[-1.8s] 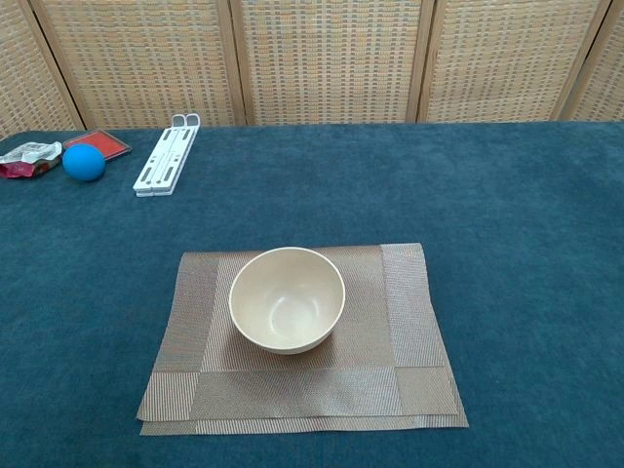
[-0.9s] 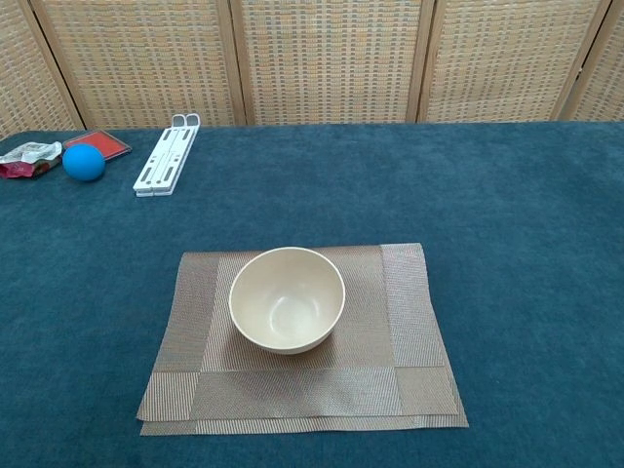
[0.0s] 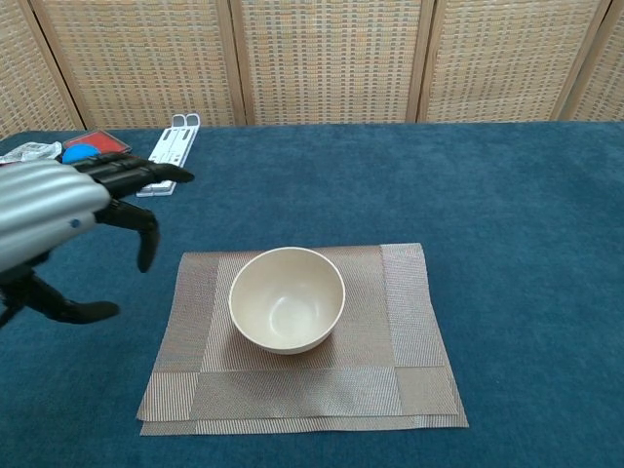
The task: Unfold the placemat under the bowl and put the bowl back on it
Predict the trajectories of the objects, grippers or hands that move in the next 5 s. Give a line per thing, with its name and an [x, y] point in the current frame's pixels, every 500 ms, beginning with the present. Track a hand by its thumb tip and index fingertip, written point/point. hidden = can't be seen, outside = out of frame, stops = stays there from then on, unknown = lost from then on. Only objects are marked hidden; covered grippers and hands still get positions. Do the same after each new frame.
cream bowl: [287, 300] [287, 300] [287, 300] [285, 298] [233, 267] [113, 241] [50, 250] [38, 270] stops
left robot hand: [117, 309]/[143, 270] [202, 330]/[217, 309] [220, 337]/[236, 318] [238, 339]/[242, 327] [197, 310]/[195, 302] [80, 285]/[74, 275] [14, 286]/[20, 271] [0, 288]/[32, 247] [26, 288]/[60, 242] [80, 367]/[108, 347] [101, 412]/[131, 397]

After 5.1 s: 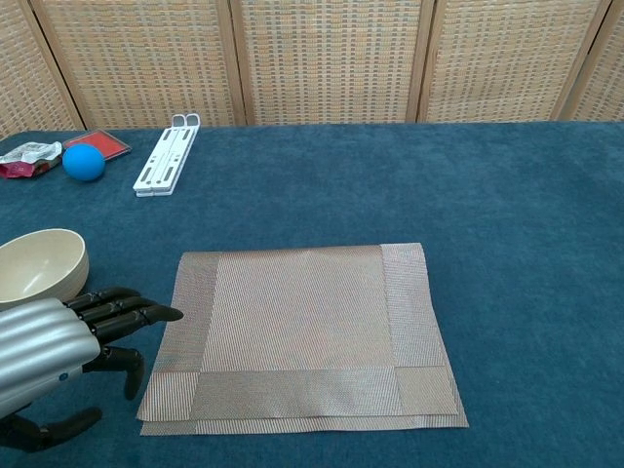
tan woven placemat: [303, 340] [303, 340] [303, 340] [304, 340] [306, 340] [305, 339] [297, 330] [303, 272] [303, 298] [303, 306] [303, 306]
left robot hand: [100, 412]/[129, 398] [124, 409]/[147, 395] [122, 419]/[145, 399] [140, 417]/[153, 405] [153, 409]/[157, 404] [166, 335]/[169, 331] [203, 200]/[206, 195] [209, 145]/[212, 139] [192, 151]/[220, 79] [135, 156]/[166, 64] outside

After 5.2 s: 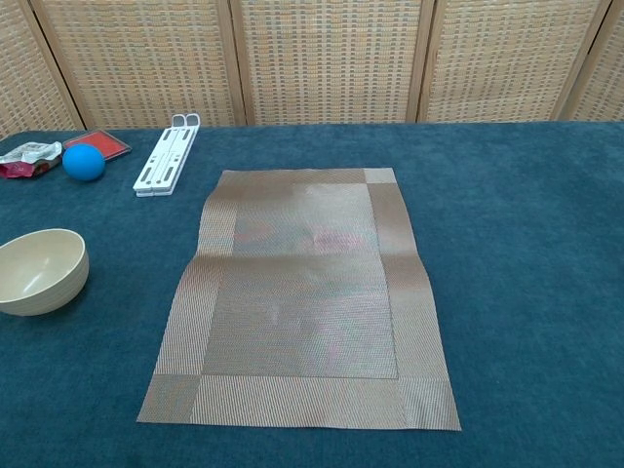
tan woven placemat: [303, 306] [303, 306] [303, 306] [303, 306] [303, 306] [303, 306] [303, 306] [304, 304] [303, 293] [297, 291] [297, 290]
right robot hand: outside [622, 273]/[606, 139] [492, 404]/[426, 240] [460, 409]/[420, 254] [439, 421]/[414, 268] [432, 433]/[411, 282] [434, 443]/[414, 296] [433, 429]/[420, 292] [436, 379]/[425, 270] [436, 339]/[427, 271] [438, 336]/[444, 327]

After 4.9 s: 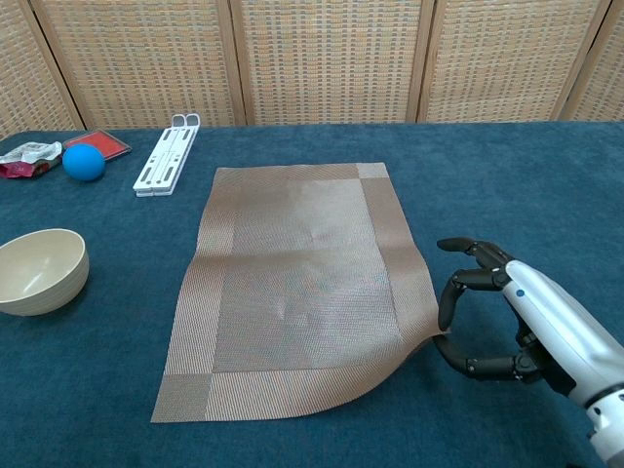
tan woven placemat: [297, 291] [296, 290] [324, 287] [385, 288] [459, 285] [471, 289] [470, 291] [470, 291] [470, 291] [471, 291] [485, 291]
left robot hand: outside outside outside outside outside outside [29, 217]/[86, 112] [144, 227]/[195, 152] [214, 240]/[259, 189] [248, 248]/[287, 208] [276, 237]/[302, 214]
right robot hand: [437, 336]/[444, 328] [441, 334]/[448, 327] [486, 307]/[493, 299] [578, 255]/[584, 246] outside outside outside outside outside outside outside

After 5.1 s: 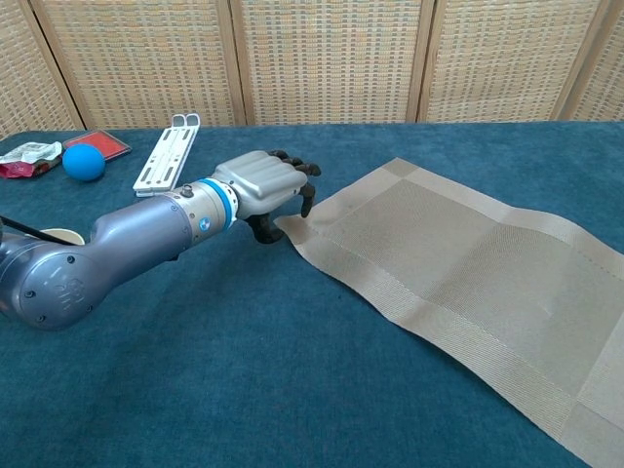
tan woven placemat: [489, 291] [489, 291] [481, 290] [455, 296] [429, 319] [427, 340] [423, 355] stops
left robot hand: [282, 233]/[304, 215] [286, 229]/[293, 223] [279, 217]/[284, 214] [243, 237]/[248, 234] [216, 312]/[222, 312] [224, 377]/[231, 378] [221, 419]/[253, 401] [155, 389]/[269, 301] [71, 308]/[113, 255] [0, 301]/[13, 253] [0, 319]/[3, 276]

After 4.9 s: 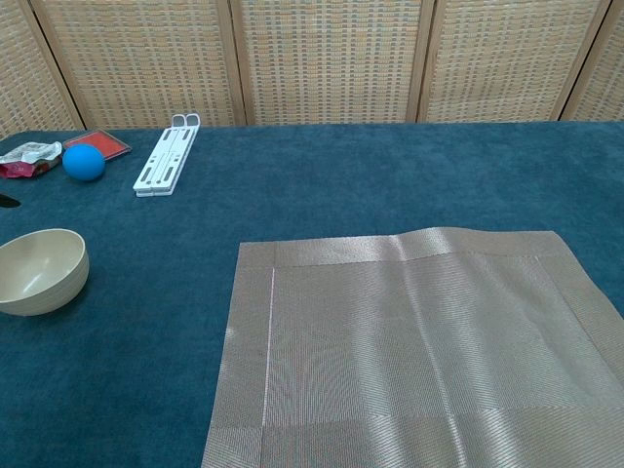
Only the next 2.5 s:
cream bowl: [37, 272] [37, 272] [57, 270] [183, 214] [379, 256] [399, 279]
left robot hand: [0, 317]/[0, 271] [0, 327]/[17, 296] [30, 310]/[35, 296] [140, 243]/[145, 235] [330, 281]/[336, 272] [317, 311]/[388, 227]

